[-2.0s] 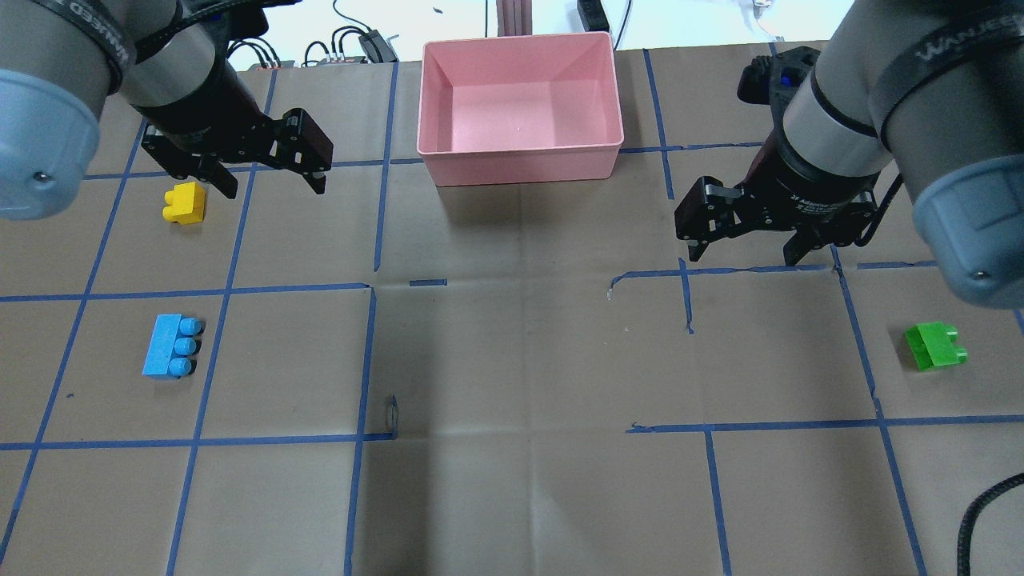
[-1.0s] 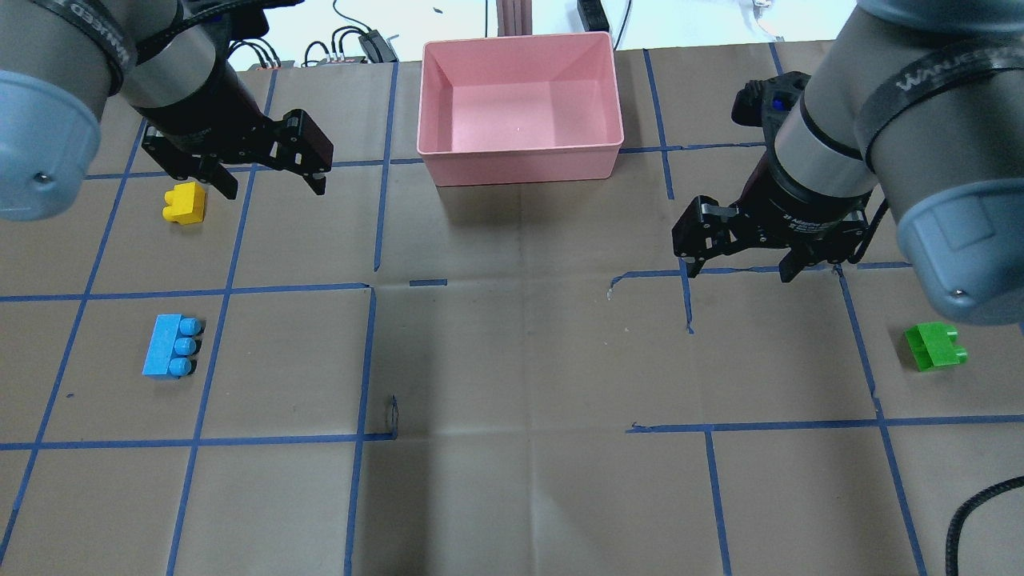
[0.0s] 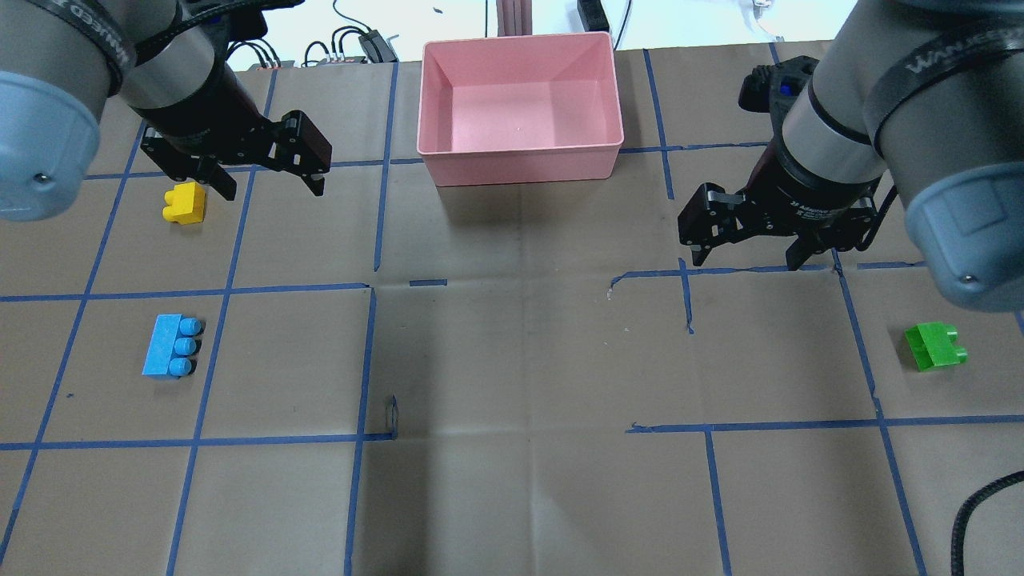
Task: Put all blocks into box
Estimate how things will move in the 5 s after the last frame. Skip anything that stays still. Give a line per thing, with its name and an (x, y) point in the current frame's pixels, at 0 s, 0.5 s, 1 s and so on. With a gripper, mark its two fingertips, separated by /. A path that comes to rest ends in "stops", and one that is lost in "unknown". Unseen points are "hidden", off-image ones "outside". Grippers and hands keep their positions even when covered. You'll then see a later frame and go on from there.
robot's left gripper: (239, 194)/(319, 189) (236, 197)/(315, 192) (151, 218)/(228, 212) (32, 265)/(106, 258) (31, 327)/(97, 319) (76, 346)/(138, 340) (118, 351)/(173, 346) (148, 355)/(199, 349) (159, 350)/(209, 344) (152, 339)/(202, 334) (157, 336)/(199, 332)
robot's right gripper: (698, 258)/(784, 263) (699, 257)/(785, 262) (702, 257)/(787, 262) (725, 243)/(812, 250) (827, 201)/(916, 212) (906, 211)/(992, 236) (925, 199)/(1003, 205) (929, 252)/(997, 247) (922, 289)/(984, 282) (905, 320)/(963, 316) (912, 333)/(970, 331)

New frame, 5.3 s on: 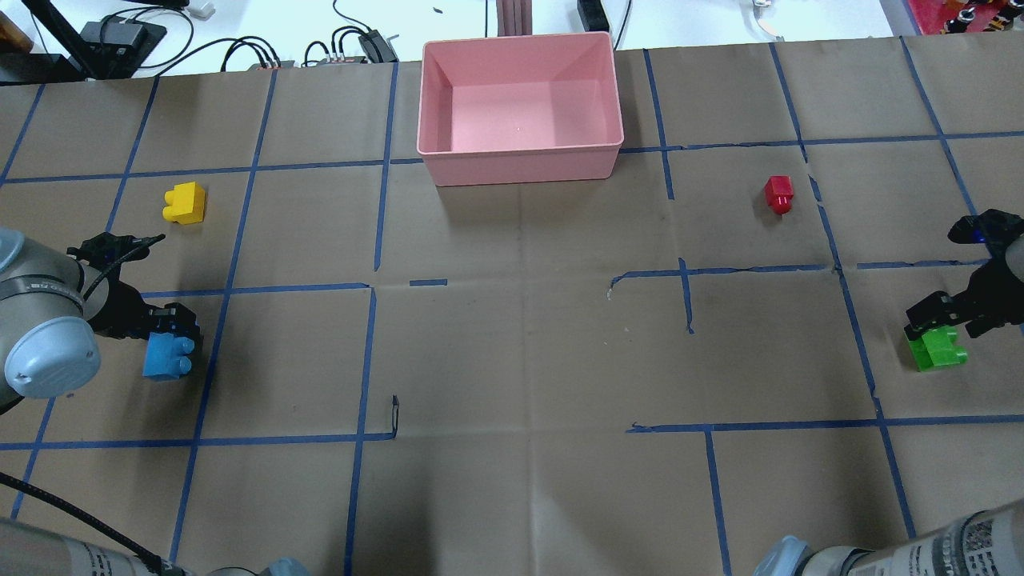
blue block: (171, 346) (167, 343) (125, 269) (226, 215) (334, 161) (442, 108) (457, 115) (461, 129) (464, 141) stops
green block: (936, 346) (936, 346) (934, 347) (926, 275) (917, 199) (908, 124) (793, 93) (664, 68) (549, 47) (508, 55) (490, 91)
robot's left gripper: (163, 336)/(196, 333) (159, 330)/(192, 327) (122, 259)/(158, 258) (140, 146)/(180, 143) (308, 80)/(348, 73) (429, 92)/(465, 86) (439, 107)/(481, 102) (416, 84)/(471, 76) (301, 48)/(361, 41) (200, 77)/(256, 71) (122, 131)/(172, 125)
robot's right gripper: (910, 335)/(967, 333) (905, 343)/(960, 342) (910, 348)/(956, 346) (926, 334)/(965, 333) (969, 257)/(1012, 254) (903, 129)/(940, 123) (746, 48)/(775, 43) (627, 25)/(659, 25) (524, 45)/(555, 43) (489, 48)/(527, 43) (502, 45)/(548, 37)

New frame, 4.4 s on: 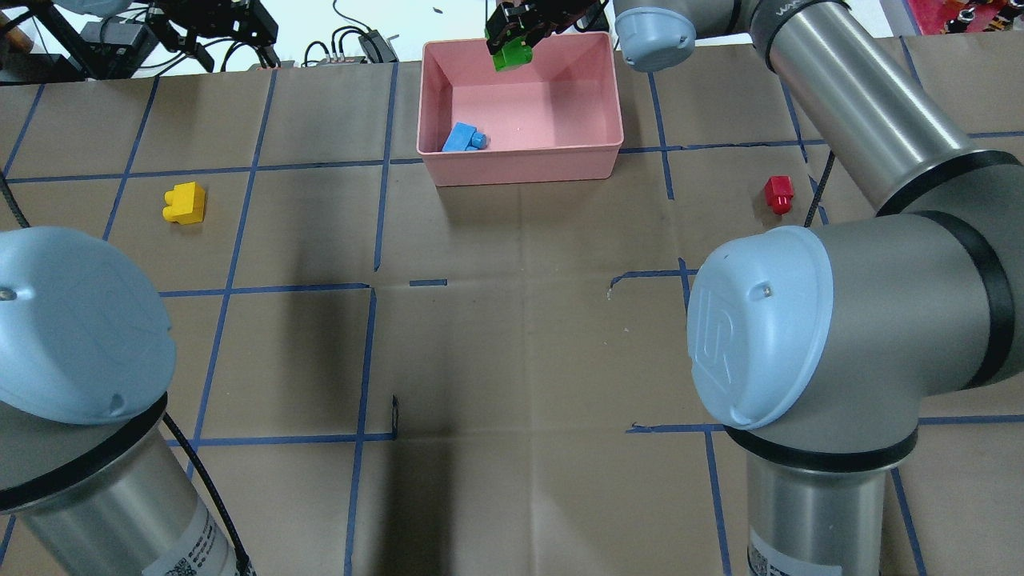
green block: (510, 50) (493, 86) (486, 99) stops
yellow block: (186, 203) (186, 203) (186, 203) (186, 203) (185, 204) (183, 207) (182, 209) (181, 210) (179, 209) (173, 177) (164, 114)
red block: (779, 195) (779, 195) (779, 195) (779, 195) (779, 195) (779, 195) (779, 195) (781, 195) (782, 186) (757, 153) (704, 106)
robot's left gripper: (210, 69)/(267, 64) (131, 122)/(183, 116) (98, 181)/(144, 180) (155, 181)/(201, 180) (152, 185)/(199, 185) (148, 196)/(195, 196) (155, 206)/(201, 205) (161, 215)/(206, 214) (163, 212)/(200, 212) (156, 200)/(188, 200) (133, 126)/(167, 129)
robot's right gripper: (491, 48)/(525, 44) (495, 47)/(541, 39) (616, 37)/(669, 31) (756, 82)/(817, 71) (781, 148)/(840, 140) (763, 178)/(818, 172) (754, 194)/(806, 189) (763, 194)/(792, 192) (761, 194)/(780, 193) (779, 150)/(799, 150) (736, 90)/(756, 91)

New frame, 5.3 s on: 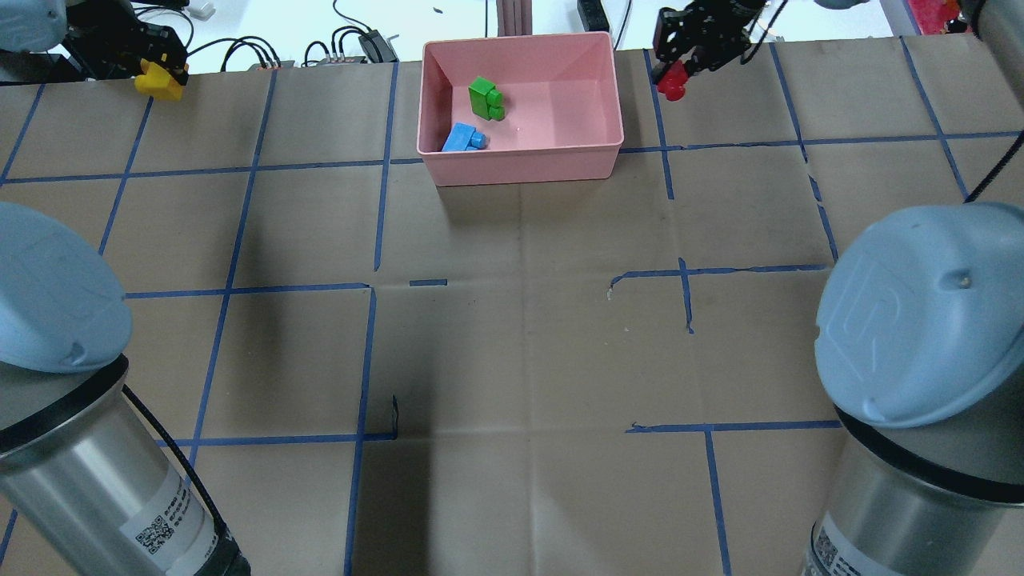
yellow block: (158, 78) (253, 53) (339, 48) (387, 54) (436, 66) (474, 90) (494, 119) (504, 133) stops
red block: (674, 80) (590, 69) (555, 58) (549, 99) (546, 118) stops
robot's left gripper: (149, 78)/(185, 80) (237, 51)/(275, 47) (326, 53)/(362, 46) (373, 64)/(407, 55) (415, 73)/(448, 62) (448, 86)/(487, 71) (425, 62)/(478, 48) (345, 49)/(405, 46) (286, 108)/(354, 110) (264, 149)/(336, 150) (257, 158)/(331, 160)
robot's right gripper: (649, 79)/(668, 84) (553, 63)/(570, 71) (535, 51)/(570, 67) (538, 45)/(581, 64) (543, 45)/(586, 64) (618, 35)/(662, 52) (728, 46)/(784, 50) (734, 69)/(802, 63) (711, 151)/(786, 140) (706, 172)/(781, 161) (701, 185)/(781, 170)

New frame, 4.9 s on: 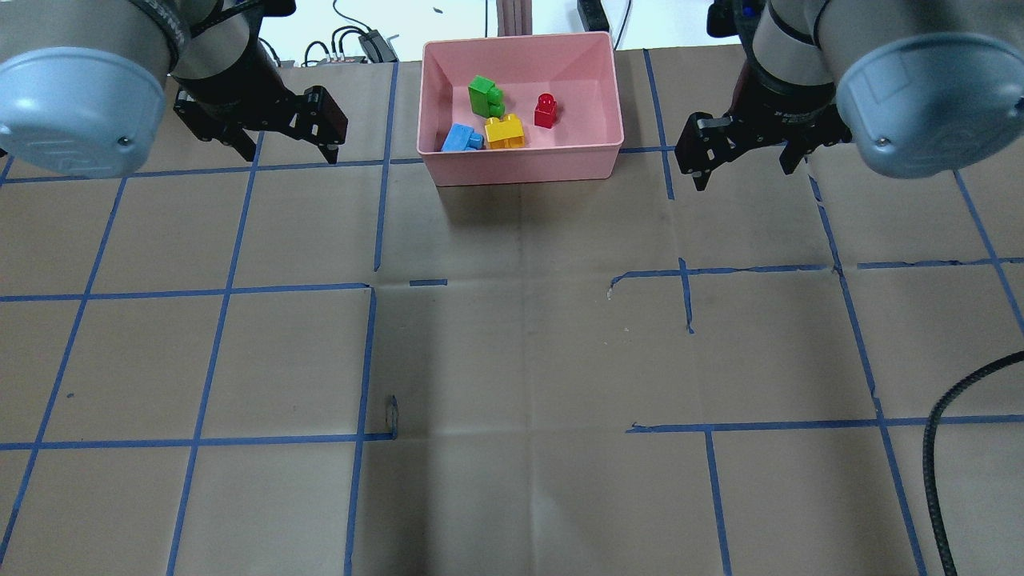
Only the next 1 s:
robot's right gripper: (700, 184)/(780, 170) (706, 188)/(790, 173) (719, 176)/(805, 161)

